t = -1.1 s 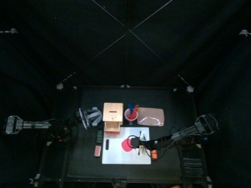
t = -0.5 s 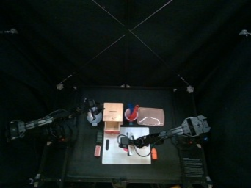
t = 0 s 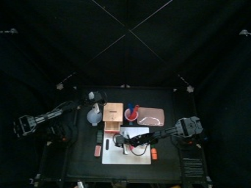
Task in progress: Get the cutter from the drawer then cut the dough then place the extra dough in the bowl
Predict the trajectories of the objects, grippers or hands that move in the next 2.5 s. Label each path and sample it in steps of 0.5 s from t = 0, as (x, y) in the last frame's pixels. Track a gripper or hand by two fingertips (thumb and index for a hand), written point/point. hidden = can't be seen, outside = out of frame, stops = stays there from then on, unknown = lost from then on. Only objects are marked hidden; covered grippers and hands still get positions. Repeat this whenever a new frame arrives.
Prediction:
hand on the left: outside (85, 183)/(90, 171) (85, 184)/(89, 172) (88, 184)/(92, 172) (89, 185)/(93, 174) (89, 186)/(94, 175)
robot's left gripper: (104, 100)/(106, 104) (115, 96)/(115, 100) (113, 95)/(113, 98) (115, 97)/(115, 100) (116, 98)/(116, 101) (117, 100)/(116, 104)
robot's right gripper: (116, 147)/(116, 146) (113, 148)/(113, 147) (110, 142)/(111, 141) (111, 140)/(111, 139) stops

